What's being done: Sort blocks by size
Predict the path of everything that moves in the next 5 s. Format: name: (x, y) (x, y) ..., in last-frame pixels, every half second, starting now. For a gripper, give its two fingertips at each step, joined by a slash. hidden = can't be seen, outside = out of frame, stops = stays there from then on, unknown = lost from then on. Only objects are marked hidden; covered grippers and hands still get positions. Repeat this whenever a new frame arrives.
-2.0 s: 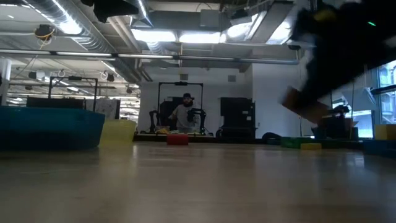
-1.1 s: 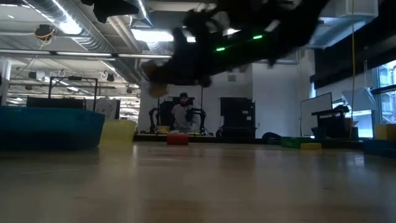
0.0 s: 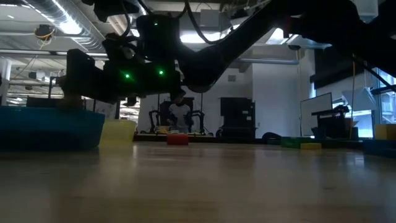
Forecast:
large green block: (295, 142) (295, 142) (295, 142) (295, 142) (295, 142) (295, 142) (295, 142) (292, 143) (271, 143) stops
robot's left gripper: (138, 9)/outside (138, 9)/outside (138, 8)/outside (148, 30)/(147, 21) (163, 82)/(166, 78) (170, 102)/(174, 99) (174, 102)/(178, 99) (174, 101)/(178, 98) (172, 90)/(174, 85) (167, 73)/(167, 67) (162, 78)/(162, 72)
robot's right gripper: (64, 86)/(74, 89) (75, 88)/(92, 91) (146, 88)/(157, 88) (218, 97)/(226, 97) (255, 119)/(264, 116) (276, 133)/(286, 129) (291, 140)/(296, 138) (291, 145)/(292, 145) (264, 137)/(264, 138) (258, 122)/(263, 122) (265, 138)/(275, 136)

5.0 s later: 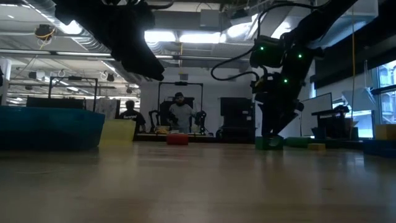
large green block: (269, 143) (272, 143) (273, 143) (271, 142) (260, 129) (232, 98) (204, 68) (167, 68) (129, 76) (97, 77) (77, 79)
robot's left gripper: (162, 78)/(162, 72) (162, 78)/(162, 72) (164, 77)/(164, 71) (164, 77)/(164, 71) (163, 75)/(162, 69) (151, 33)/(147, 20) (135, 11)/outside (131, 5)/outside outside outside outside
robot's right gripper: (265, 138)/(275, 136) (270, 133)/(280, 133) (276, 141)/(286, 139) (278, 143)/(280, 142) (277, 132)/(278, 132) (240, 109)/(242, 110) (208, 70)/(210, 72) (178, 81)/(180, 83) (138, 88)/(140, 90) (108, 84)/(111, 86) (89, 83)/(92, 85)

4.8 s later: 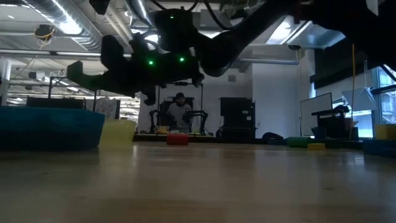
large green block: (82, 76) (70, 83) (68, 97) (67, 108) stops
green cylinder block: (298, 142) (298, 142) (298, 142) (298, 142) (298, 142) (298, 142) (298, 142) (298, 142) (298, 142) (298, 142) (285, 136)
robot's left gripper: outside outside outside outside outside (138, 10)/outside (150, 55)/(149, 48) (158, 91)/(159, 88) (158, 97)/(158, 94) (157, 97)/(158, 94) (146, 70)/(145, 64)
robot's right gripper: (95, 83)/(98, 85) (85, 89)/(88, 91) (82, 101)/(86, 103) (87, 83)/(100, 91) (142, 81)/(151, 85) (215, 84)/(221, 88) (251, 102)/(258, 103) (287, 115)/(295, 113) (291, 126)/(299, 125) (295, 147)/(301, 143) (294, 147)/(298, 145)

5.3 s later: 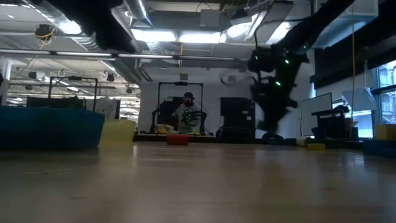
green cylinder block: (267, 127) (210, 84) (173, 84) (139, 86) (130, 96) (127, 107) (124, 124) (121, 136) stops
robot's left gripper: (133, 51)/(130, 42) (126, 26)/(121, 15) (121, 17)/(117, 5) (121, 15)/(116, 3) (122, 14)/(118, 3) (122, 14)/(117, 3) (122, 14)/(117, 3) (122, 13)/(118, 2) (129, 23)/(126, 12) (143, 75)/(146, 72) (156, 105)/(160, 105)
robot's right gripper: (261, 129)/(266, 129) (204, 85)/(208, 88) (164, 83)/(169, 87) (131, 82)/(137, 86) (123, 100)/(128, 103) (123, 108)/(129, 111) (122, 109)/(130, 112) (121, 88)/(131, 94) (159, 48)/(166, 53) (190, 48)/(195, 53) (216, 86)/(221, 89)

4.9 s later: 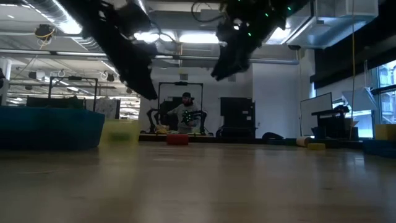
red block: (178, 139) (178, 139) (178, 139) (178, 139) (164, 109) (139, 105) (126, 114) (124, 127) (123, 138) stops
robot's left gripper: (151, 100)/(155, 100) (170, 125)/(173, 126) (174, 142)/(178, 144) (176, 143)/(177, 144) (163, 111)/(165, 112) (132, 102)/(136, 103) (119, 113)/(123, 115) (118, 113)/(124, 115) (154, 100)/(157, 98) (161, 106)/(161, 103) (164, 102)/(163, 98)
robot's right gripper: (212, 77)/(217, 81) (223, 103)/(228, 107) (221, 105)/(225, 108) (221, 105)/(225, 108) (221, 105)/(225, 108) (221, 105)/(225, 108) (221, 105)/(225, 108) (221, 105)/(225, 108) (238, 111)/(242, 112) (299, 115)/(307, 111) (299, 117)/(312, 114)

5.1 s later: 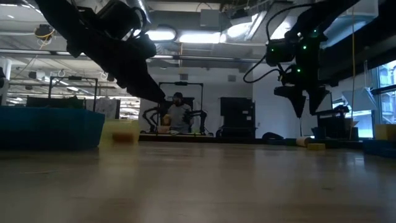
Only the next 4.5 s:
small blue block: (319, 133) (319, 133) (319, 133) (319, 133) (262, 110) (205, 87) (169, 85) (140, 92) (128, 109) (129, 119)
robot's left gripper: (164, 102)/(164, 98) (165, 101)/(164, 97) (165, 101)/(164, 97) (165, 101)/(164, 97) (154, 75)/(153, 68) (138, 37)/(138, 29) (134, 33)/(135, 25) stops
robot's right gripper: (299, 117)/(312, 114) (309, 131)/(323, 127) (315, 138)/(326, 134) (314, 135)/(320, 132) (265, 109)/(271, 109) (203, 80)/(208, 84) (169, 84)/(174, 88) (142, 89)/(147, 92) (131, 105)/(137, 108) (132, 115)/(139, 117)

